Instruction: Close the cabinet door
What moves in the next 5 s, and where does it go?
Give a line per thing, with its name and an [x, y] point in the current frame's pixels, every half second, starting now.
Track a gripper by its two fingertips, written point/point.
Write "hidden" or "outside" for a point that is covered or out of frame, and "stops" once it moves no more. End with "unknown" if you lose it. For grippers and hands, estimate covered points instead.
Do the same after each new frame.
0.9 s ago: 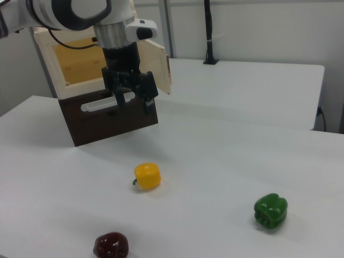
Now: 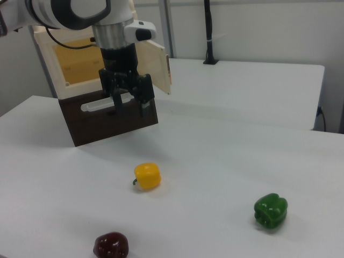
cream cabinet door: [150, 61] [150, 61] [150, 61] [150, 61] [150, 61] [150, 61] [149, 62] [141, 63] [133, 65] [125, 65] [114, 62]
gripper: [145, 115]/[121, 108] [124, 123]/[123, 122] [146, 108]/[145, 108] [188, 66]/[188, 66] [195, 50]/[195, 50] [192, 46]/[192, 46] [184, 57]/[184, 57] [171, 73]/[171, 73] [149, 82]/[149, 82] [127, 86]/[127, 86] [105, 83]/[105, 83]

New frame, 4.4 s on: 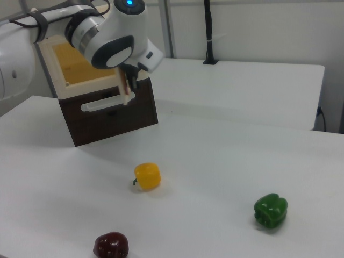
cream cabinet door: [126, 65] [116, 63] [106, 61] [97, 59] stops
gripper: [132, 86]/[132, 86] [109, 84]/[109, 84] [89, 77]/[89, 77] [74, 71]/[73, 70] [72, 69]/[71, 68] [72, 71]/[71, 70] [82, 94]/[82, 92] [90, 113]/[87, 111] [95, 115]/[90, 114] [120, 118]/[97, 114] [111, 122]/[85, 117]

